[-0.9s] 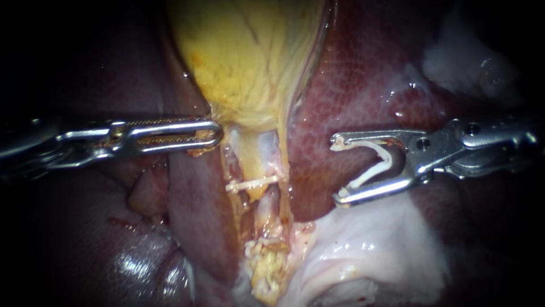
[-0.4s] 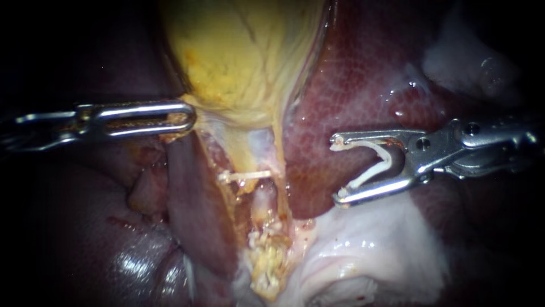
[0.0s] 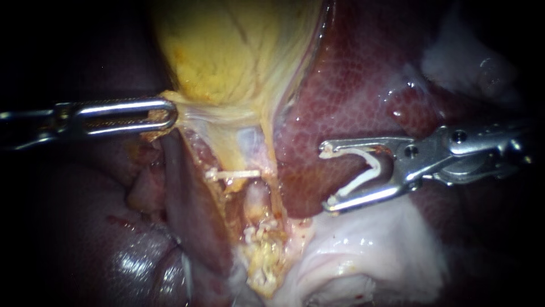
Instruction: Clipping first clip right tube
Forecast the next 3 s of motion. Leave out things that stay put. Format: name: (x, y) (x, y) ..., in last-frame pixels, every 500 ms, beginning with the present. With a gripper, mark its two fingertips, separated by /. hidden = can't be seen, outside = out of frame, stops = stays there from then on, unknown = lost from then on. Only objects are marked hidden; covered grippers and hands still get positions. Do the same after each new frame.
white surgical clip: (356, 170) (321, 198) (301, 198) (280, 198) (280, 222) (281, 239) (283, 244)
left gripper: (175, 109)/(176, 116) (166, 108)/(168, 115) stops
right gripper: (321, 148)/(324, 208) (290, 180)/(293, 233) (272, 181)/(276, 229) (254, 182)/(259, 226) (257, 209)/(260, 252) (260, 229)/(262, 269) (262, 233)/(265, 273)

